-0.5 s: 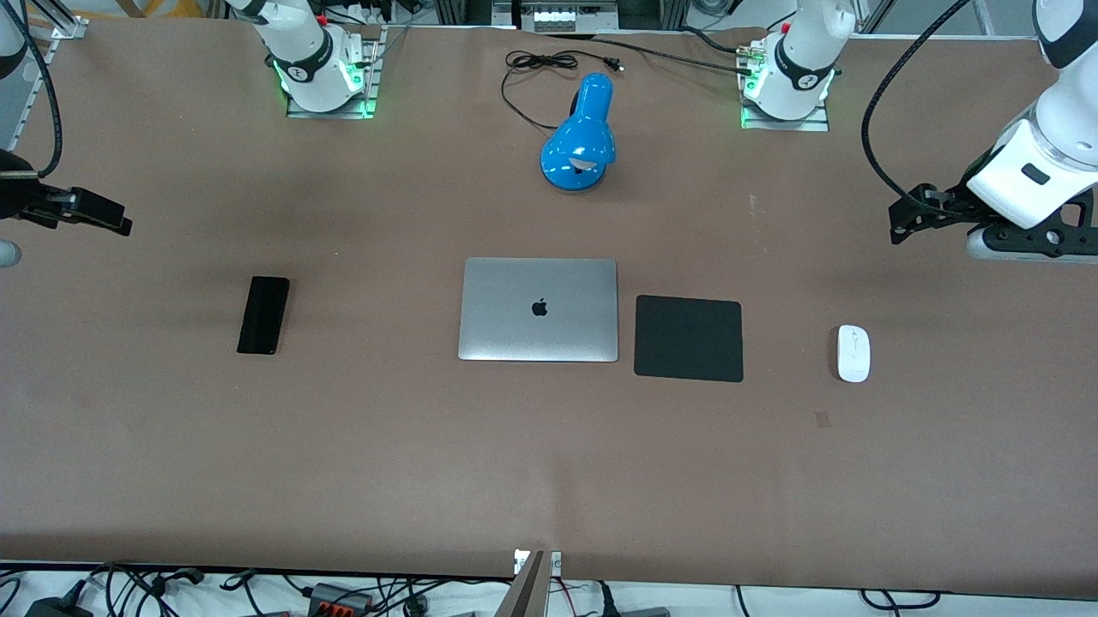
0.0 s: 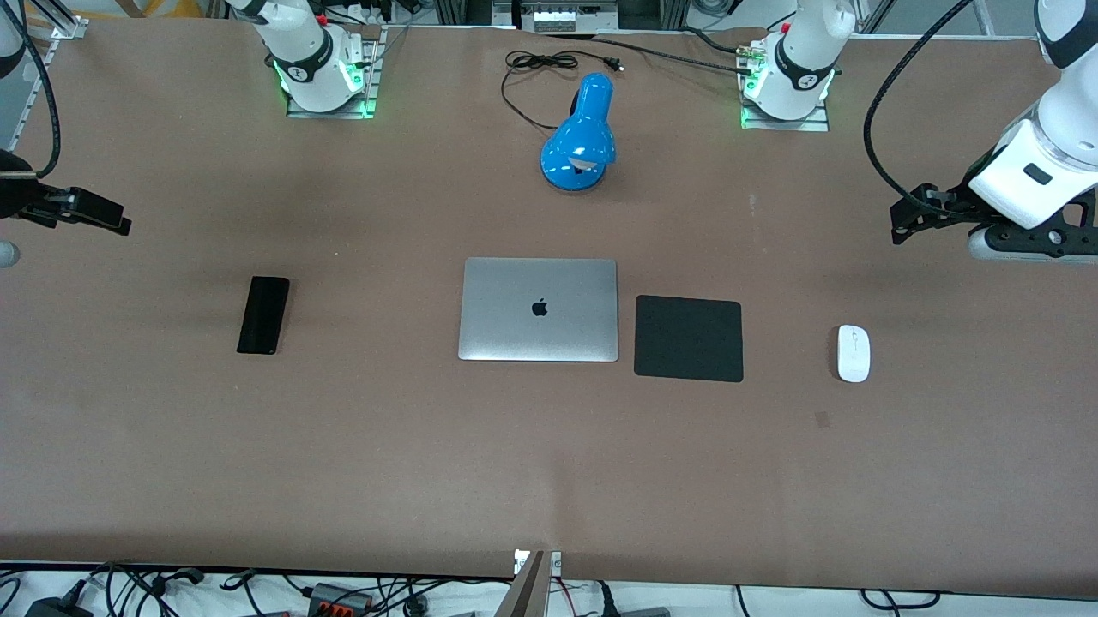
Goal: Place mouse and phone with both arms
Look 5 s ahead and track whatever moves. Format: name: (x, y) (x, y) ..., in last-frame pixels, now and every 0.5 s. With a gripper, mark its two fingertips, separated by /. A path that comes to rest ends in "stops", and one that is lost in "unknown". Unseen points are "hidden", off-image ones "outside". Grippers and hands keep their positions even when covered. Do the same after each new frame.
black smartphone: (263, 315) (263, 315) (263, 315) (263, 315) (263, 315) (263, 315) (267, 317) (331, 317) (383, 316) (409, 318) (419, 319)
white computer mouse: (853, 353) (853, 353) (853, 353) (853, 353) (853, 353) (853, 353) (864, 354) (884, 332) (837, 324) (750, 331) (708, 336)
robot's left gripper: (897, 238)/(967, 241) (897, 236)/(966, 237) (888, 276)/(949, 274) (858, 344)/(910, 348) (832, 360)/(878, 368) (834, 357)/(871, 362) (844, 363)/(874, 368) (880, 336)/(915, 343) (798, 313)/(835, 316) (713, 341)/(744, 343) (689, 342)/(718, 345)
robot's right gripper: (59, 222)/(125, 228) (104, 258)/(163, 264) (181, 300)/(230, 304) (216, 316)/(261, 319) (232, 318)/(275, 320) (244, 319)/(286, 321) (247, 322)/(282, 323) (307, 324)/(343, 324) (399, 318)/(433, 320) (396, 322)/(436, 326) (281, 331)/(329, 338)

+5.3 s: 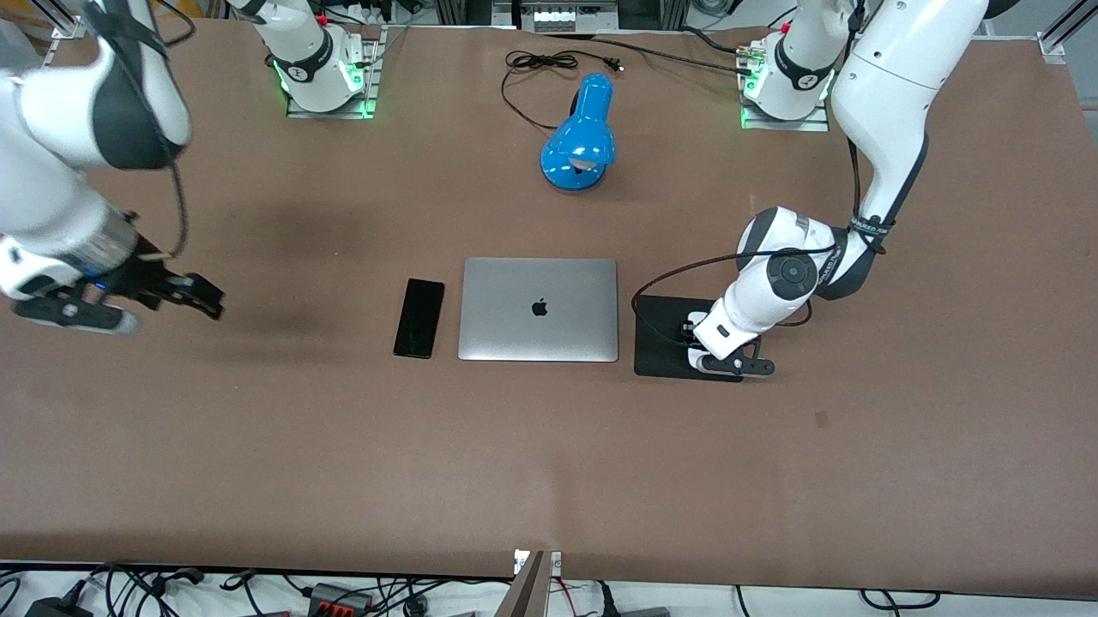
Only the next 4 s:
robot's left gripper: (685, 345)/(713, 347) (688, 354)/(733, 358) (766, 313)/(824, 317) (861, 283)/(928, 295) (879, 250)/(948, 261) (924, 223)/(990, 229) (914, 225)/(981, 232) stops
robot's right gripper: (159, 305)/(215, 313) (20, 197)/(91, 211) (56, 202)/(125, 211) stops

